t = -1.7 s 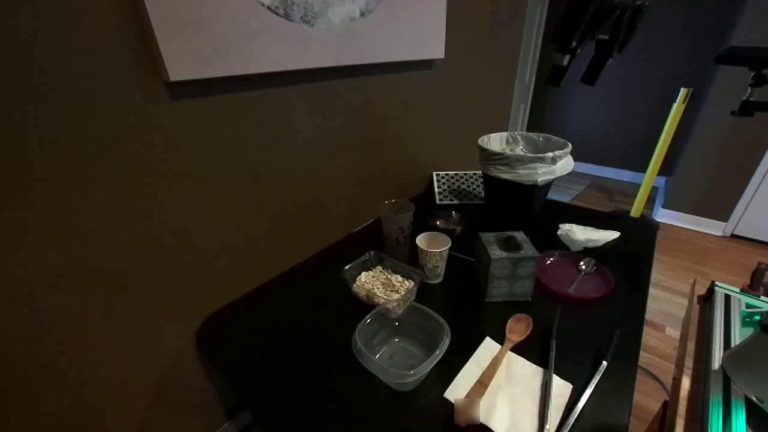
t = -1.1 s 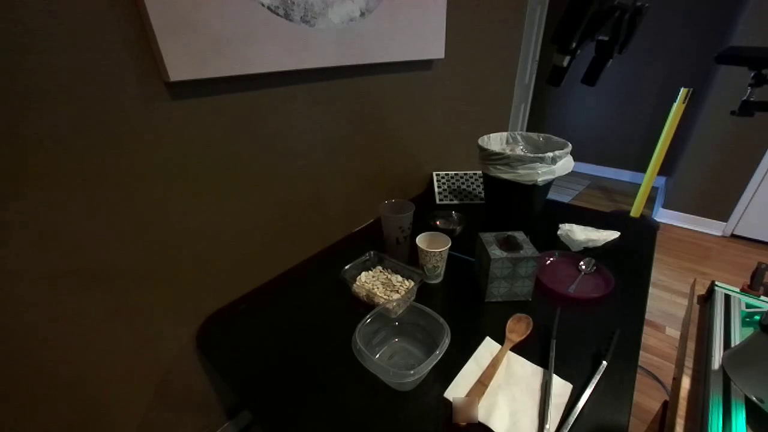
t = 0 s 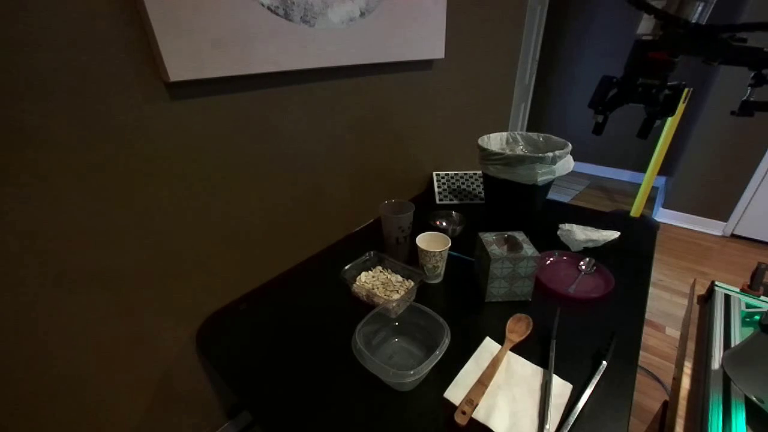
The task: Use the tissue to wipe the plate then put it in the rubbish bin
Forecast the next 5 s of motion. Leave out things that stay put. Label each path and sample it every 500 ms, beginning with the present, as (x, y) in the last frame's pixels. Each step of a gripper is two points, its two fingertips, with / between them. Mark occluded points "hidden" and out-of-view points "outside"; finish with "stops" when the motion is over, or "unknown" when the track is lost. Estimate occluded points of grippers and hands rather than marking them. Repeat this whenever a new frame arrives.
gripper: (640, 139)/(598, 137) (643, 144)/(600, 143) (621, 149)/(588, 155) (609, 171)/(582, 178) (615, 188)/(589, 196) (615, 190)/(590, 199) (608, 204)/(586, 215) (601, 216)/(578, 224) (597, 227)/(573, 234) (591, 239)/(572, 244) (586, 240)/(579, 241)

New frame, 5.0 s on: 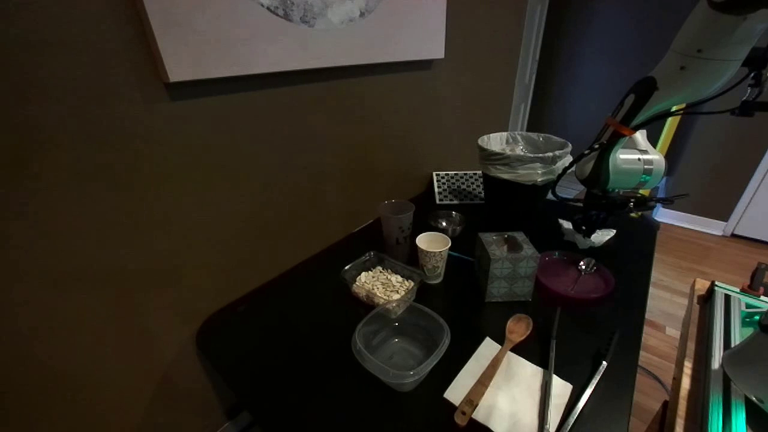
crumpled white tissue: (586, 235) (592, 231) (598, 227) (602, 226) (602, 229) (602, 232) (595, 237) (591, 240) (604, 237) stops
gripper: (586, 240)/(579, 241) (594, 236)/(594, 237) (615, 221)/(614, 221) (595, 231)/(595, 231) (581, 245)/(581, 245) (590, 246)/(590, 246) (593, 241)/(593, 242) (581, 248)/(580, 248) (602, 240)/(602, 240) (592, 246)/(591, 246) (587, 247)/(587, 247)

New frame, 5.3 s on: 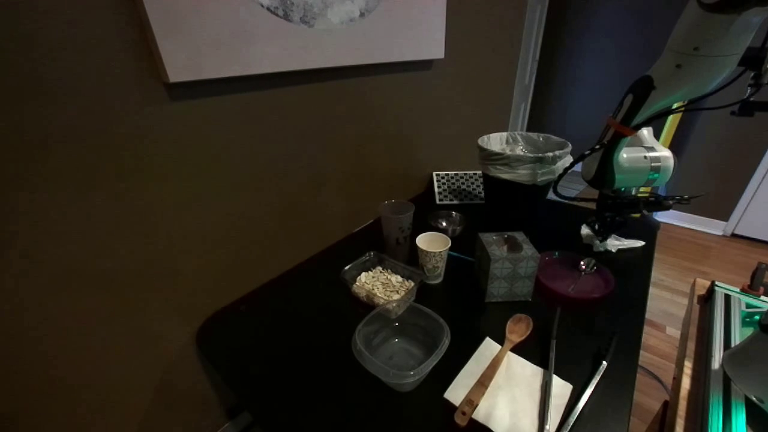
crumpled white tissue: (608, 240) (618, 239) (631, 234) (638, 198) (627, 126) (605, 63) (583, 41) (574, 69) (580, 174) (579, 213) (576, 241)
gripper: (601, 245)/(601, 245) (611, 242)/(610, 242) (631, 233)/(630, 234) (642, 202)/(642, 202) (637, 129)/(636, 129) (608, 57)/(608, 57) (590, 36)/(589, 36) (577, 46)/(572, 46) (577, 44)/(556, 42) (583, 45)/(556, 41) (618, 78)/(590, 77)

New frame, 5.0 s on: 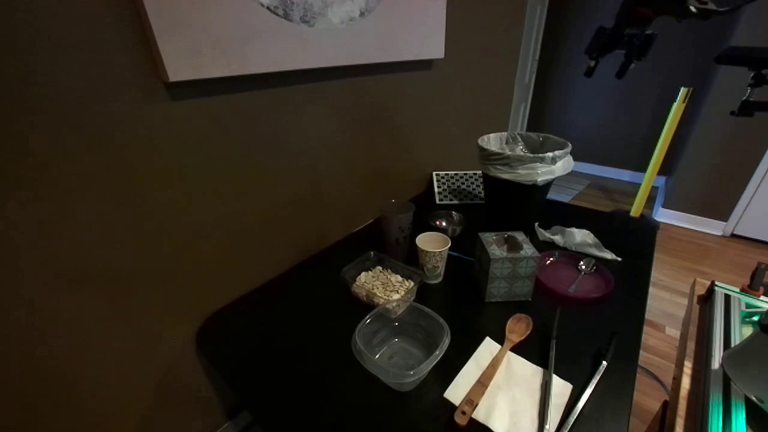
crumpled white tissue: (576, 241) (576, 241) (576, 241) (576, 241) (576, 241) (581, 241) (595, 237) (614, 216) (618, 163) (608, 84) (583, 41)
gripper: (618, 78)/(590, 77) (654, 150)/(626, 159) (624, 198)/(601, 210) (595, 214)/(573, 224) (580, 224)/(559, 233) (574, 237)/(562, 243) (581, 240)/(581, 241) (609, 216)/(609, 216) (607, 160)/(607, 160) (605, 69)/(604, 69) (578, 34)/(578, 34)

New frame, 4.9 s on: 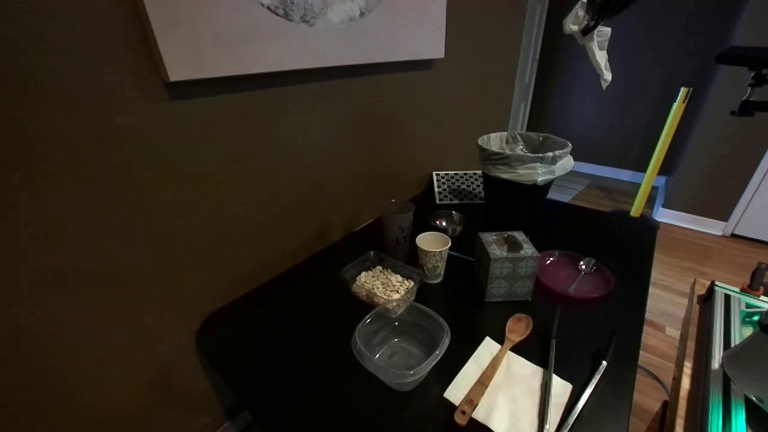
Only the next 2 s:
crumpled white tissue: (589, 40) (566, 46) (562, 47) (545, 67) (528, 121)
gripper: (586, 34)/(586, 34) (562, 40)/(561, 40) (561, 37)/(560, 37) (540, 53)/(539, 53) (535, 62)/(521, 65)

